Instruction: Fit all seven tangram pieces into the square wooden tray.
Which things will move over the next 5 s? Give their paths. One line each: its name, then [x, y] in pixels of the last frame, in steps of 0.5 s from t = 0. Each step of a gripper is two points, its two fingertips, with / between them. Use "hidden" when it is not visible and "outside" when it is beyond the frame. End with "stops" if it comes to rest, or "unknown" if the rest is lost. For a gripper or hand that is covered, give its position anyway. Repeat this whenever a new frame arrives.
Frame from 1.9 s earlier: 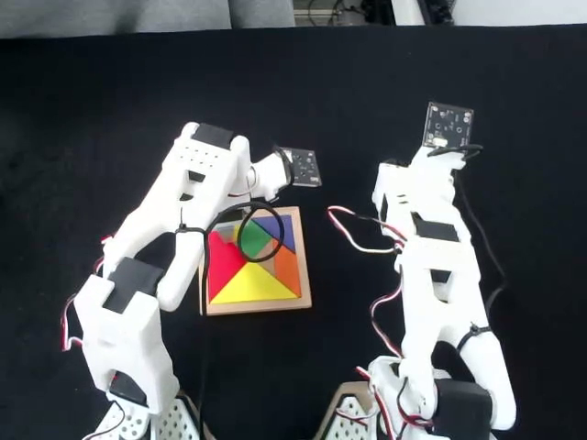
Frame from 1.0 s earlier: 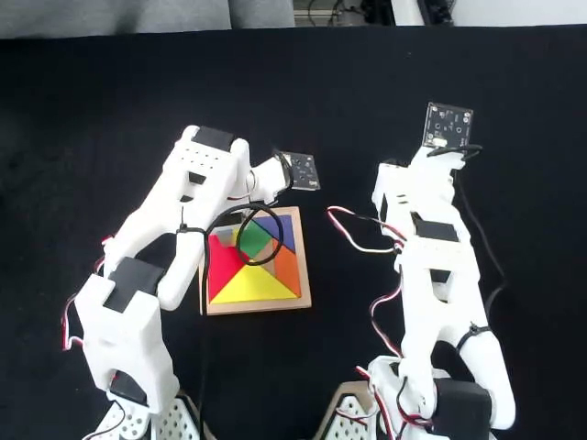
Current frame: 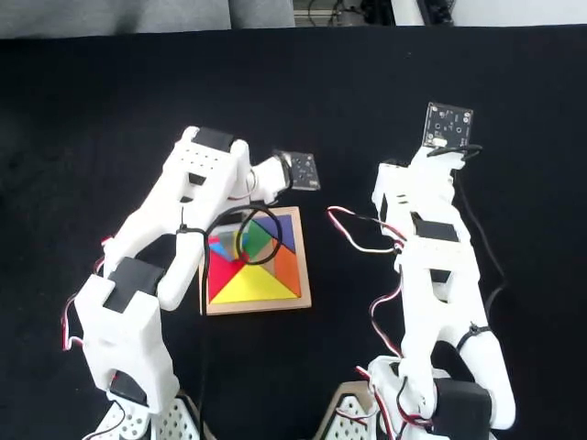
small blue triangle: [227, 247] [228, 241] [228, 235] [228, 234] [235, 225] [235, 229] [233, 236] [231, 243] [230, 246] stops
left gripper: [228, 225]/[236, 259] [223, 223]/[230, 257] [212, 220]/[218, 256] [208, 216]/[212, 252] [220, 209]/[225, 242] [225, 206]/[230, 239] [227, 204]/[233, 237] [229, 203]/[235, 235] [228, 212]/[240, 241] [226, 224]/[245, 249] [226, 232]/[250, 252]

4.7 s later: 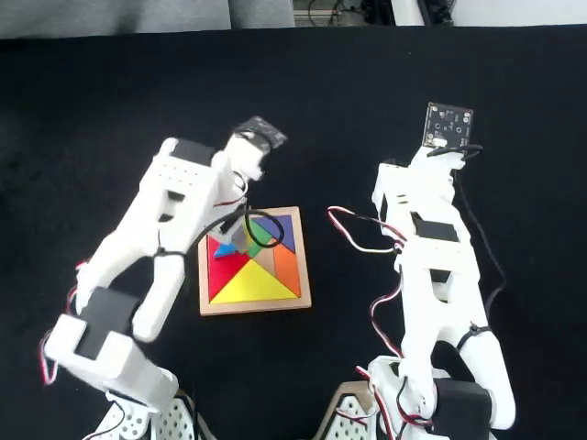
left gripper: [226, 229]/[248, 252] [227, 234]/[251, 252] [228, 239]/[254, 253] [228, 240]/[255, 253] [227, 242]/[253, 256] [226, 243]/[252, 257] [225, 239]/[243, 251] [225, 234]/[233, 245] [225, 231]/[227, 240] stops

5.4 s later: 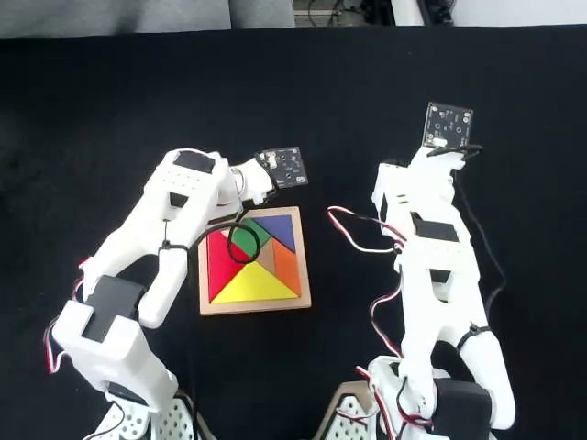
left gripper: [223, 225]/[227, 236] [228, 233]/[231, 241] [230, 237]/[232, 247] [232, 242]/[233, 253] [233, 242]/[237, 271] [225, 229]/[229, 253] [224, 228]/[227, 245] [226, 227]/[229, 238] [225, 228]/[228, 243] [185, 246]/[202, 256] [147, 249]/[163, 253]
right gripper: [389, 174]/[400, 176] [389, 174]/[400, 176] [389, 174]/[400, 176] [389, 174]/[400, 176] [389, 174]/[400, 176] [389, 174]/[400, 176] [389, 174]/[400, 176] [389, 174]/[400, 176] [389, 174]/[400, 176] [389, 174]/[400, 176] [353, 200]/[364, 199]

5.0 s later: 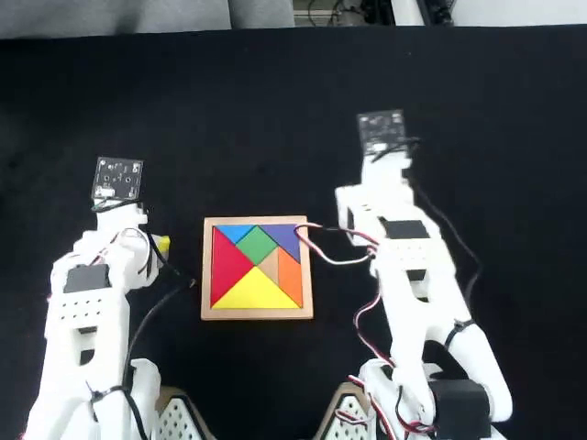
left gripper: [147, 249]/[163, 253] [155, 256]/[171, 261] [162, 263]/[179, 268] [170, 269]/[186, 275] [176, 273]/[192, 279] [182, 277]/[197, 282] [143, 250]/[160, 250] [129, 235]/[144, 234] [117, 225]/[129, 224] [106, 225]/[117, 222] [125, 226]/[136, 225]
right gripper: [353, 200]/[364, 199] [338, 209]/[349, 207] [323, 218]/[333, 215] [310, 224]/[321, 220] [308, 222]/[318, 217] [305, 219]/[316, 214] [329, 211]/[339, 208] [339, 199]/[349, 198] [360, 193]/[370, 193] [398, 194]/[406, 196] [391, 192]/[399, 192]

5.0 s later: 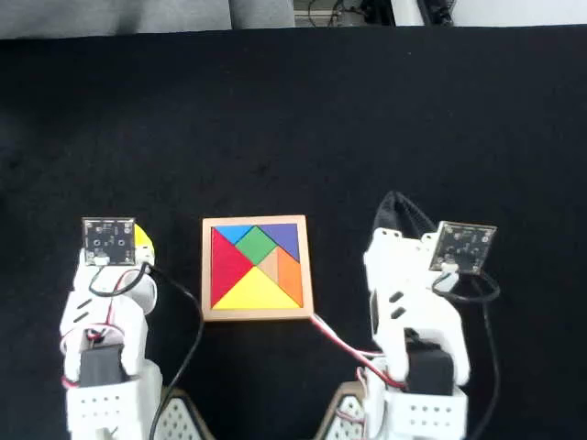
left gripper: [125, 226]/[136, 225] [130, 235]/[141, 234] [134, 268]/[145, 269] [136, 292]/[147, 292] [138, 299]/[149, 298] stops
right gripper: [391, 192]/[399, 192] [360, 210]/[369, 210] [356, 267]/[365, 265] [354, 301]/[364, 299] stops

